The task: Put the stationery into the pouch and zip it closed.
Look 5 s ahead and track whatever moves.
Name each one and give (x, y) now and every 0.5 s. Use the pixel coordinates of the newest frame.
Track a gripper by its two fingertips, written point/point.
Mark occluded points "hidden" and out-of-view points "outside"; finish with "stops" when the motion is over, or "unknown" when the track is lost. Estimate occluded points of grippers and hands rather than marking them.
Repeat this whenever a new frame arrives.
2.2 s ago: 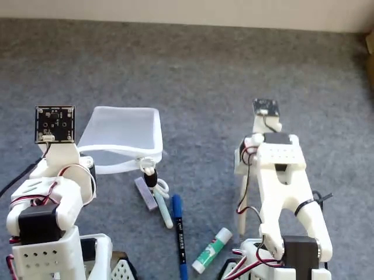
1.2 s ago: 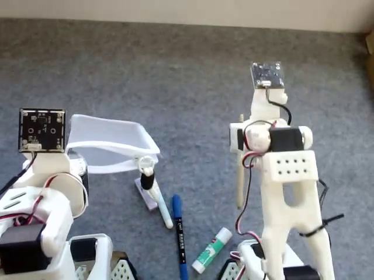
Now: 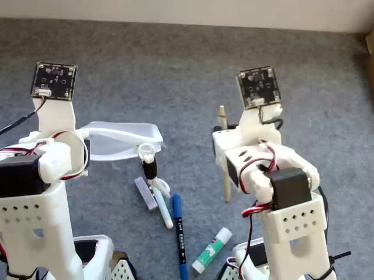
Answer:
beige pen: (225, 154) (200, 139) (174, 124) (144, 112) (128, 113) (115, 127) (105, 143) (106, 147) (120, 152) (126, 152) (129, 151)
left gripper: (74, 143)/(78, 143) (74, 143)/(79, 143) (74, 142)/(79, 142) (74, 142)/(79, 142) (74, 142)/(79, 142) (74, 142)/(79, 142) (74, 142)/(79, 142) (75, 145)/(80, 145) (80, 147)/(85, 147) stops
right gripper: (218, 128)/(228, 126) (191, 114)/(202, 112) (163, 101)/(176, 97) (133, 92)/(148, 85) (113, 98)/(129, 87) (98, 119)/(112, 105) (89, 150)/(98, 132) (88, 154)/(96, 137) (107, 160)/(113, 145) (116, 160)/(125, 142) (123, 161)/(137, 140)

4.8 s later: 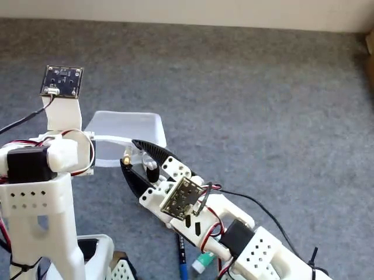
translucent white zip pouch: (124, 139) (124, 139) (124, 139) (120, 136) (114, 130) (113, 131) (112, 134) (87, 135) (81, 136) stops
beige pen: (129, 152) (129, 150) (129, 150) (123, 145) (122, 134) (123, 133) (123, 135) (97, 134) (92, 136) stops
left gripper: (80, 147)/(85, 147) (81, 148)/(85, 148) (81, 148)/(85, 148) (76, 143)/(81, 143) (68, 133)/(73, 133) (63, 131)/(67, 131) (62, 132)/(67, 132) (40, 137)/(44, 136) (34, 140)/(39, 139) stops
right gripper: (121, 160)/(133, 141) (126, 163)/(144, 139) (129, 166)/(153, 136) (128, 164)/(136, 157) (158, 159)/(164, 155) (198, 167)/(204, 164) (215, 190)/(223, 187) (199, 197)/(212, 194) (178, 203)/(194, 198) (171, 206)/(186, 201) (171, 206)/(184, 202)

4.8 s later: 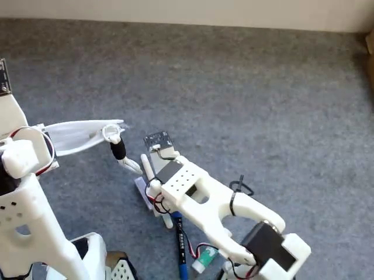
translucent white zip pouch: (81, 136) (81, 136) (83, 136) (97, 135) stops
beige pen: (92, 136) (92, 136) (93, 136) (105, 135) (107, 135) stops
blue and black marker: (181, 239) (183, 237) (185, 235) (186, 235) (181, 215) (175, 199) (166, 176) (154, 138) (143, 116) (132, 117) (121, 119)
left gripper: (34, 140)/(39, 139) (34, 140)/(39, 139) (36, 140)/(40, 138) (49, 136)/(53, 136) stops
right gripper: (169, 206)/(185, 201) (173, 205)/(184, 202) (175, 203)/(184, 201) (176, 201)/(185, 199) (173, 183)/(183, 180) (169, 167)/(181, 164) (161, 145)/(176, 142) (155, 105)/(175, 102) (147, 85)/(170, 81) (136, 94)/(157, 89) (125, 103)/(145, 97)

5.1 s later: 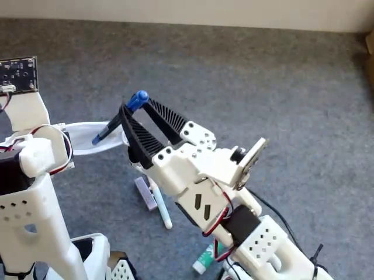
translucent white zip pouch: (99, 137) (100, 137) (100, 137) (100, 136) (74, 139) (69, 139) stops
beige pen: (108, 136) (107, 136) (105, 136) (104, 136) (83, 138) (79, 139) stops
blue and black marker: (119, 119) (115, 125) (110, 130) (106, 136) (81, 138) (76, 139) stops
pastel pink and blue pen: (157, 191) (157, 191) (157, 191) (157, 191) (157, 191) (157, 191) (157, 191) (157, 191) (158, 191) (161, 191) (159, 180)
left gripper: (51, 137)/(56, 136) (51, 137)/(56, 136) (51, 137)/(56, 136) (51, 137)/(56, 136) (28, 145)/(33, 143) (23, 146)/(28, 145) stops
right gripper: (123, 105)/(142, 99) (123, 117)/(142, 106) (124, 129)/(142, 113) (125, 141)/(143, 121) (135, 151)/(148, 137) (138, 159)/(151, 148) (139, 167)/(154, 157) (141, 175)/(156, 166) (146, 180)/(159, 174) (150, 181)/(160, 176) (150, 169)/(158, 166)

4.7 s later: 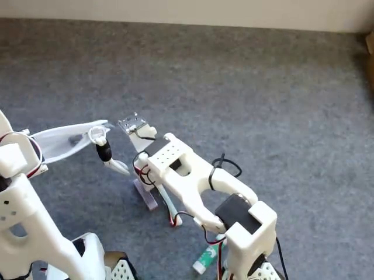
pastel pink and blue pen: (162, 190) (157, 174) (152, 157) (149, 142) (150, 130) (152, 118) (157, 96) (155, 96) (97, 109) (69, 122) (55, 133)
right gripper: (152, 180)/(160, 176) (148, 162)/(157, 159) (144, 144)/(155, 142) (143, 129)/(154, 127) (146, 118)/(158, 116) (149, 107)/(161, 105) (155, 89)/(168, 87) (151, 91)/(167, 90) (91, 102)/(108, 97) (60, 121)/(76, 112) (43, 134)/(59, 122)

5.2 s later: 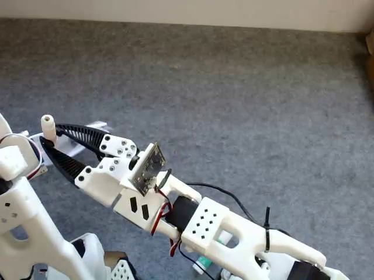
translucent white zip pouch: (67, 143) (66, 143) (66, 143) (66, 143) (63, 142) (58, 139) (53, 137) stops
pastel pink and blue pen: (54, 136) (64, 144) (59, 147) (57, 148) (55, 147) (51, 147) (47, 146) stops
left gripper: (22, 150)/(26, 148) (22, 150)/(26, 148) (22, 149)/(26, 148) (21, 150)/(26, 148) (18, 150)/(23, 148) (14, 150)/(18, 148) (9, 150)/(14, 148) stops
right gripper: (40, 137)/(56, 125) (47, 136)/(60, 117) (48, 135)/(64, 114) (86, 101)/(105, 81) (115, 99)/(133, 83) (121, 132)/(134, 121) (127, 165)/(136, 159) (133, 189)/(146, 181) (135, 197)/(151, 188) (140, 196)/(152, 189) (140, 191)/(151, 185)

